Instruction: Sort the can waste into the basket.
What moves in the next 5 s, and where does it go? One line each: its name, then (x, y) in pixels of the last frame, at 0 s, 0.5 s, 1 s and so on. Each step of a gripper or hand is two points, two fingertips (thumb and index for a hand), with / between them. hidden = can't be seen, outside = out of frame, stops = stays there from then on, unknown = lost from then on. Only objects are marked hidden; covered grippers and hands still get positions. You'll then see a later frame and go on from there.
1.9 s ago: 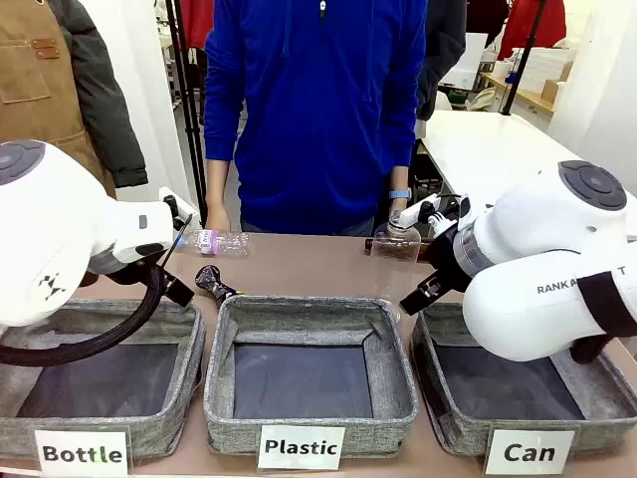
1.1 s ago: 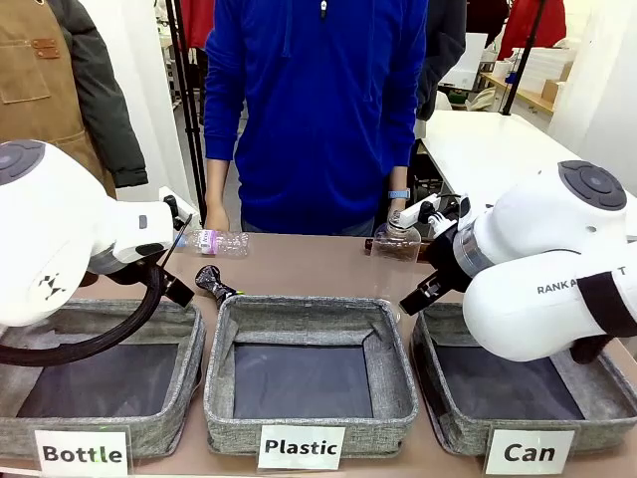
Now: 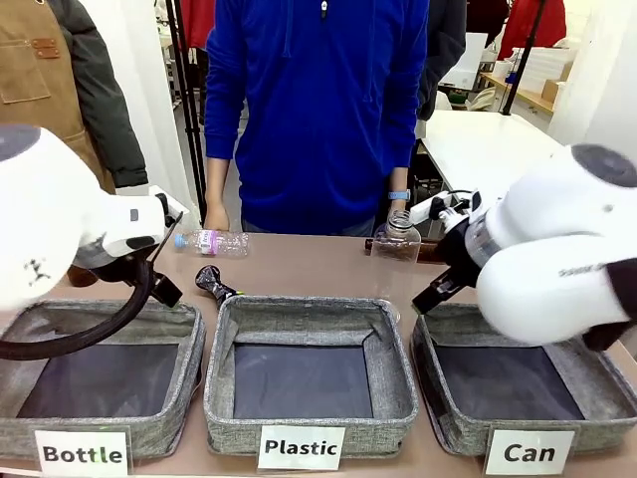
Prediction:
brown glass bottle: (75, 246) (75, 246) (75, 246) (75, 246) (81, 246) (148, 234) (173, 241) (155, 281) (94, 360) (113, 399) (115, 398)
left gripper: (178, 302)/(170, 305) (150, 286)/(142, 289) outside outside outside outside outside outside outside outside outside
right gripper: (414, 306)/(421, 313) (480, 281)/(486, 288) outside outside outside outside outside (587, 243)/(633, 248) (563, 243)/(618, 243) (530, 242)/(580, 246) (508, 256)/(553, 261)
hand on the left: (226, 236)/(216, 242) (222, 234)/(211, 240) (200, 228)/(187, 231) (138, 234)/(95, 242) (103, 246)/(56, 256) (165, 233)/(137, 247) (177, 225)/(178, 257) (160, 261)/(164, 286) (113, 336)/(88, 329) (123, 309)/(89, 310) (222, 248)/(206, 251)
hand on the right: (387, 237)/(394, 245) (387, 237)/(394, 245) (387, 237)/(394, 245) (386, 236)/(393, 244) (383, 234)/(390, 241) (377, 235)/(384, 243) (375, 238)/(382, 246) (374, 238)/(381, 246) (375, 235)/(382, 243) (380, 237)/(387, 245) (392, 243)/(399, 251)

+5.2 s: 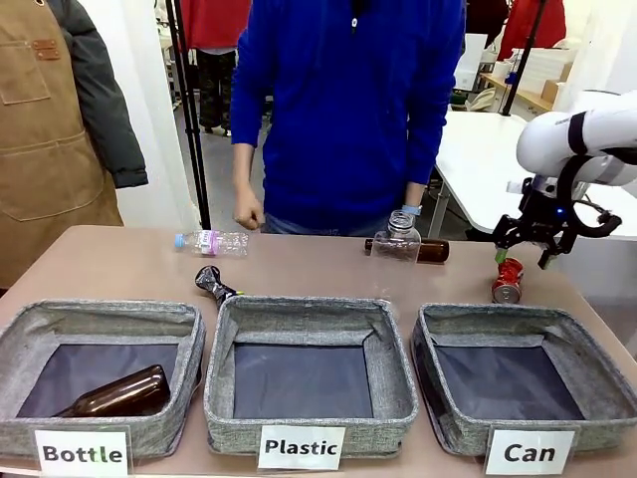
crushed red can: (508, 281) (508, 281) (508, 281) (509, 281) (516, 285) (559, 260) (603, 235) (610, 266) (583, 293) (558, 330) (510, 394)
large clear plastic bottle: (392, 267) (392, 267) (392, 267) (392, 267) (392, 267) (392, 268) (392, 269) (381, 254) (341, 234) (332, 272) (317, 354)
right gripper: (499, 262)/(541, 267) (493, 273)/(536, 280) (491, 277)/(532, 284) (493, 279)/(529, 285) (501, 285)/(522, 284) (545, 261)/(564, 256) (589, 238)/(607, 228) (615, 287)/(625, 268) (586, 311)/(594, 289) (580, 306)/(595, 306) (562, 278)/(599, 322)
hand on the left: (261, 223)/(253, 228) (249, 236)/(240, 242) (239, 236)/(229, 242) (234, 236)/(225, 242) (242, 236)/(233, 242) (250, 237)/(240, 242) (258, 237)/(248, 243) (259, 237)/(249, 243) (260, 236)/(250, 242) (258, 233)/(249, 239) (258, 231)/(249, 237)
hand on the right: (397, 246)/(404, 254) (379, 239)/(386, 247) (370, 236)/(377, 244) (367, 235)/(374, 243) (359, 225)/(369, 236) (362, 228)/(394, 255) (365, 230)/(419, 275) (366, 231)/(393, 269) (363, 213)/(330, 242) (361, 251)/(320, 279) (359, 281)/(312, 293)

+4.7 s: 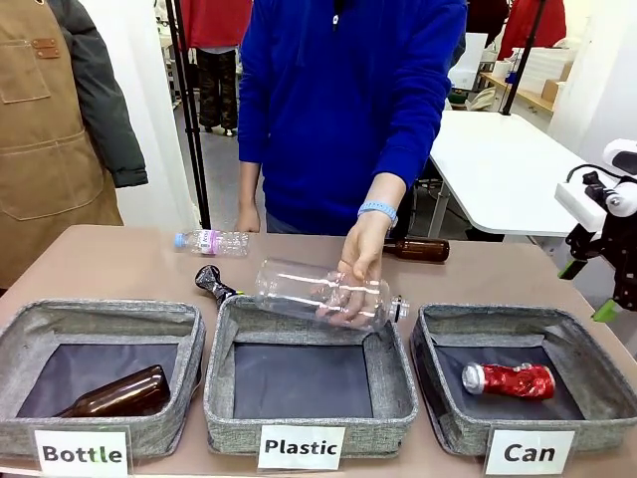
crushed red can: (509, 380) (511, 402) stops
large clear plastic bottle: (328, 297) (309, 391) (311, 396) stops
small plastic bottle with blue cap: (213, 243) (213, 243) (213, 243) (213, 243) (213, 243) (213, 243) (213, 243) (213, 243) (213, 243) (213, 243) (254, 236)
left gripper: outside outside outside outside outside outside outside outside outside (135, 276)/(99, 293) (169, 240)/(122, 271)
right gripper: (561, 278)/(595, 320) (562, 278)/(601, 324) (580, 274)/(614, 266) (544, 252)/(566, 226) (508, 230)/(518, 187) (480, 213)/(480, 155) stops
hand on the left: (258, 231)/(249, 237) (258, 231)/(249, 237) (256, 231)/(246, 237) (250, 232)/(240, 238) (244, 232)/(234, 239) (239, 233)/(230, 240) (238, 234)/(228, 241) (234, 238)/(222, 246) (230, 244)/(215, 252) (225, 249)/(208, 258) (268, 224)/(257, 252)
hand on the right: (359, 276)/(320, 307) (358, 284)/(306, 284) (371, 248)/(316, 250) (368, 244)/(335, 249) (365, 241)/(354, 247) (363, 238)/(370, 246) (364, 240)/(371, 248) (369, 241)/(376, 249) (375, 241)/(381, 249) stops

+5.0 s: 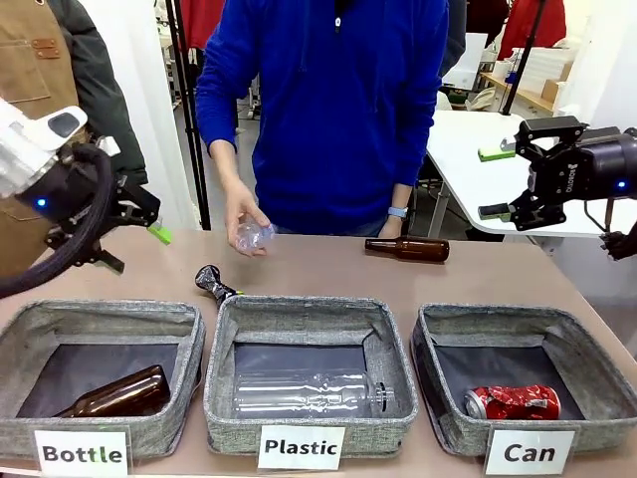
small plastic bottle with blue cap: (254, 236) (277, 276) (296, 365) (292, 359) (291, 354) stops
brown glass bottle: (411, 249) (411, 249) (411, 249) (411, 249) (411, 249) (411, 249) (411, 249) (411, 249) (411, 249) (411, 249) (391, 229)
left gripper: (169, 240)/(122, 271) (45, 265)/(0, 289) (10, 281)/(0, 304) (96, 259)/(62, 290) (187, 249)/(135, 282) (227, 251)/(172, 281) (241, 242)/(195, 273) (237, 250)/(199, 281) (235, 268)/(199, 296) (240, 274)/(204, 300) (232, 276)/(210, 296)
hand on the left: (268, 224)/(257, 252) (265, 262)/(279, 299) (268, 260)/(287, 296) (281, 230)/(281, 250) (268, 223)/(258, 232) (230, 233)/(219, 240) (230, 233)/(220, 240) (238, 234)/(228, 241) (252, 235)/(242, 242) (258, 235)/(249, 242) (260, 235)/(250, 242)
hand on the right: (378, 242)/(385, 250) (378, 241)/(385, 249) (377, 240)/(384, 248) (369, 239)/(375, 247) (360, 238)/(367, 246) (356, 236)/(363, 245) (359, 236)/(366, 245) (362, 223)/(369, 232) (375, 221)/(395, 236) (388, 235)/(404, 257) (379, 218)/(382, 243)

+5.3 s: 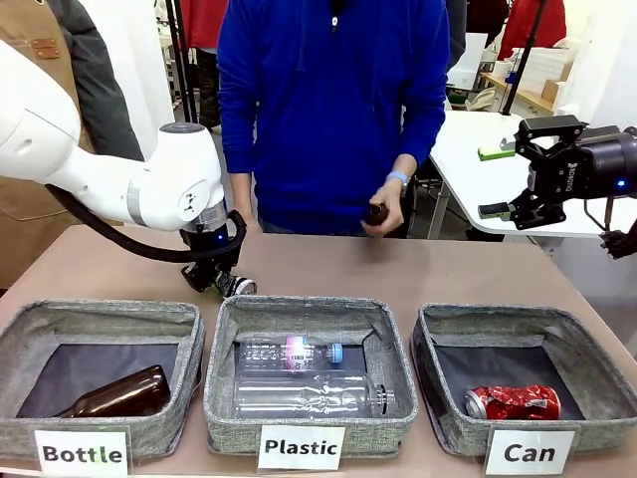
crushed black can: (226, 283) (220, 268) (181, 253) (134, 237) (87, 222) (40, 206) (2, 194) hidden hidden hidden (160, 261)
brown glass bottle: (375, 214) (349, 192) (302, 218) (251, 256) (199, 295) (148, 333) (108, 365) (113, 369) stops
left gripper: (226, 277)/(214, 293) (220, 264)/(208, 279) (186, 250)/(174, 261) (145, 237)/(133, 242) (104, 224)/(91, 224) (64, 211)/(50, 205) (31, 200)/(17, 190) outside outside (68, 237)/(54, 223) (192, 271)/(175, 254)
right gripper: (480, 211)/(480, 153) (480, 211)/(480, 153) (480, 211)/(480, 153) (480, 211)/(480, 153) (480, 211)/(480, 153) (480, 211)/(480, 153) (480, 211)/(480, 153) (480, 211)/(480, 153) (480, 211)/(480, 153) (480, 211)/(480, 153) (502, 214)/(501, 156)
hand on the left: (261, 235)/(251, 242) (307, 190)/(306, 217) (285, 212)/(275, 238) (245, 250)/(223, 271) (205, 288)/(171, 304) (165, 326)/(119, 336) (133, 355)/(78, 363) (149, 305)/(104, 318) (205, 237)/(180, 247) (245, 233)/(236, 241) (234, 234)/(225, 241)
hand on the right: (371, 202)/(365, 228) (355, 181)/(332, 196) (355, 187)/(335, 198) (359, 199)/(346, 209) (363, 212)/(358, 220) (368, 225)/(370, 231) (371, 235)/(379, 240) (369, 236)/(377, 241) (363, 237)/(371, 244) stops

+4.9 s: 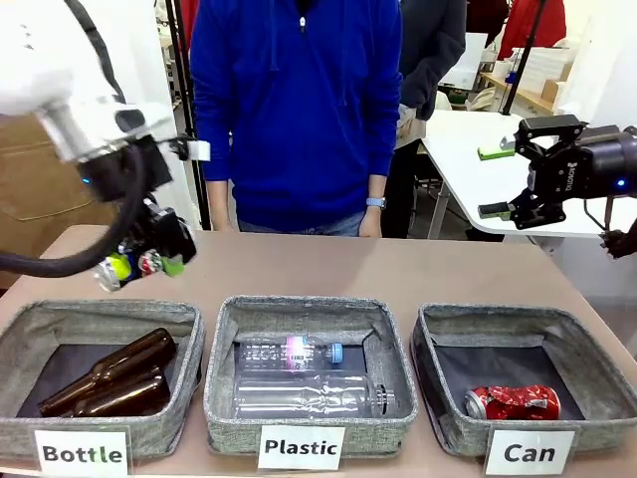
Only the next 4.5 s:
crushed black can: (138, 263) (245, 254) (420, 259) (519, 322) (520, 324) (527, 338) (533, 352) (538, 362) stops
left gripper: (172, 273)/(155, 256) (273, 264)/(256, 248) (441, 269)/(425, 254) (538, 331)/(522, 315) (531, 325)/(513, 310) (511, 300)/(474, 284) (490, 276)/(435, 259) (439, 248)/(376, 238) (265, 206)/(235, 233) (91, 165)/(95, 228)
right gripper: (480, 211)/(480, 153) (593, 224)/(587, 167) outside outside outside outside outside outside outside (488, 225)/(490, 161)
hand on the left: (234, 234)/(225, 241) (234, 233)/(225, 240) (240, 233)/(230, 240) (253, 234)/(243, 241) (274, 235)/(264, 242) (269, 235)/(259, 242) (264, 235)/(254, 242) (257, 235)/(248, 242) (246, 236)/(236, 243) (234, 236)/(225, 243)
hand on the right: (359, 237)/(367, 245) (365, 240)/(373, 247) outside outside outside outside outside outside outside (372, 248)/(379, 256)

